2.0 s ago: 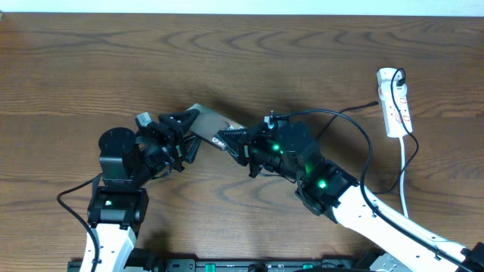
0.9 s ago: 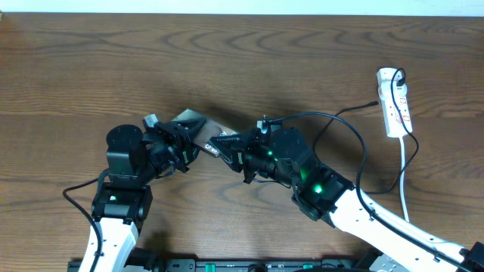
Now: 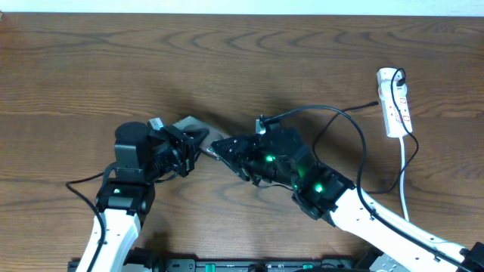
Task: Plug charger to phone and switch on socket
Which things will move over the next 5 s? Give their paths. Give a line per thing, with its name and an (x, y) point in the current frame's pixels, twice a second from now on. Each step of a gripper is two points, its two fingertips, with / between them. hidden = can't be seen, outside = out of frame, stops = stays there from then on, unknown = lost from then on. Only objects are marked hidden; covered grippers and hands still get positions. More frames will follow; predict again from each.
Galaxy phone: (205, 139) (206, 151) (207, 152) (207, 152) (207, 152) (206, 152) (205, 151) (205, 151) (205, 152) (206, 152) (213, 140)
black charger cable: (372, 144) (372, 144) (372, 144) (372, 144) (372, 144) (368, 148) (361, 166) (359, 170) stops
robot's left gripper: (207, 134)/(207, 132) (207, 147)/(207, 146) (207, 148)/(207, 146) (207, 148)/(208, 146) (206, 147)/(207, 146) (206, 147)/(206, 146) (205, 147)/(205, 145) (205, 147)/(205, 146) (205, 147)/(205, 146) (206, 147)/(206, 146) (217, 152)/(217, 151)
robot's right gripper: (214, 144)/(221, 153) (275, 129)/(290, 134) (317, 115)/(338, 124) (339, 114)/(356, 127) (348, 100)/(361, 113) (317, 101)/(318, 101) (298, 147)/(300, 147) (275, 143)/(309, 139) (282, 150)/(306, 151) (289, 154)/(301, 155) (289, 157)/(289, 157)

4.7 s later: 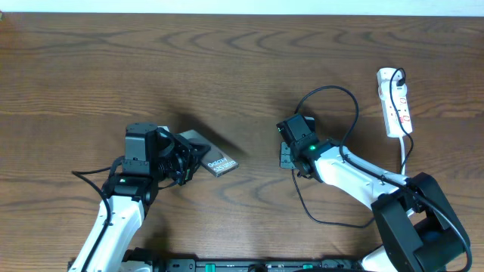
Galaxy phone: (207, 153) (217, 131) (225, 118) (225, 111) (223, 106) (228, 105) (228, 107) (223, 106) (219, 104) (219, 104) (222, 103)
black charger cable: (359, 170) (358, 170) (354, 172) (350, 172) (348, 169) stops
robot's left gripper: (208, 148)/(208, 147) (221, 141)/(222, 140) (234, 111)/(234, 111) (231, 106)/(231, 105) (229, 99)/(229, 99) (234, 99)/(234, 98) (234, 101)/(234, 101) (225, 97)/(225, 97) (225, 97)/(225, 96) (224, 97)/(224, 96) (229, 95)/(229, 94)
robot's right gripper: (293, 154)/(295, 154) (293, 153)/(293, 153) (275, 173)/(275, 173) (266, 179)/(266, 179) (262, 168)/(262, 168) (262, 166)/(262, 166) (263, 165)/(263, 165) (264, 165)/(264, 165) (263, 161)/(263, 161) stops

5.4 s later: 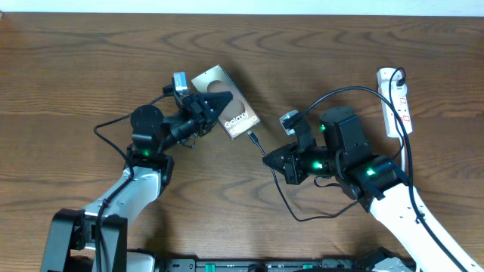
robot's left gripper: (231, 95)/(231, 95) (233, 95)/(233, 95) (233, 95)/(233, 95) (233, 95)/(233, 95) (233, 95)/(233, 95) (236, 100)/(236, 99) (239, 104)/(239, 103) (239, 104)/(239, 103) (237, 103)/(238, 102) (240, 95)/(240, 95) (242, 99)/(242, 99)
robot's right gripper: (265, 160)/(265, 160) (265, 159)/(265, 159) (265, 159)/(265, 159) (264, 159)/(264, 159) (259, 157)/(259, 157) (257, 149)/(257, 149) (255, 148)/(265, 140) (246, 165)/(254, 158) (253, 153)/(253, 153) (250, 148)/(250, 148) (249, 152)/(249, 151)

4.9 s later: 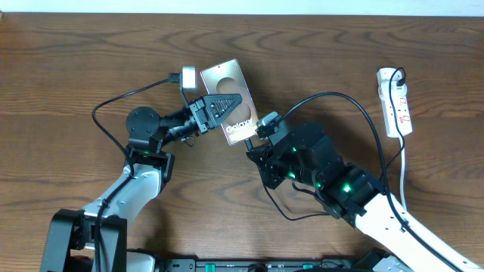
Galaxy phone: (231, 102) (241, 114) (252, 127) (258, 132) (258, 136) stops
black charger cable: (345, 168) (346, 173) (347, 178) stops
robot's left gripper: (242, 99)/(242, 99) (250, 110)/(251, 110) (255, 130)/(256, 129) (268, 131)/(270, 130) (261, 136)/(268, 134) (261, 137)/(271, 134) (258, 137)/(270, 135) (260, 137)/(273, 136) (258, 137)/(272, 137) (255, 137)/(270, 136) (247, 134)/(262, 132)
robot's right gripper: (249, 151)/(249, 151) (251, 166)/(270, 150) (317, 172)/(358, 154) (320, 170)/(363, 155) (321, 171)/(363, 156) (321, 174)/(363, 161) stops

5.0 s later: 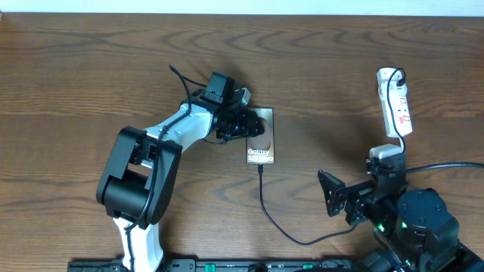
robot's left gripper: (247, 134)/(262, 132) (245, 133)/(263, 131) (199, 129)/(227, 130) (147, 164)/(195, 164) (141, 164)/(189, 162) (51, 203)/(92, 172) (17, 254)/(47, 213) outside/(42, 241) outside/(54, 250) stops
robot's right gripper: (321, 172)/(363, 160) (321, 172)/(363, 161) (323, 171)/(366, 162) (350, 154)/(353, 155) (370, 149)/(370, 149) (392, 150)/(392, 150) (438, 113)/(438, 113) (415, 95)/(415, 95) (407, 95)/(407, 95) stops

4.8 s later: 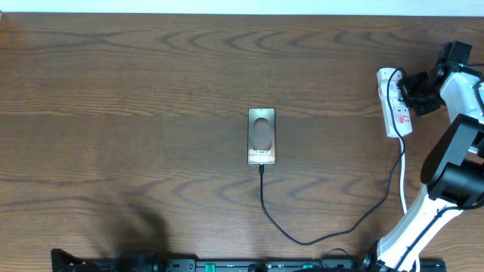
robot's right gripper: (404, 99)/(404, 99) (407, 98)/(407, 98) (404, 98)/(404, 98) (406, 100)/(406, 100) (410, 100)/(410, 100) (407, 98)/(407, 98) (430, 96)/(430, 96) (416, 92)/(416, 92) (410, 98)/(410, 98) (406, 99)/(406, 99) (404, 101)/(404, 101)

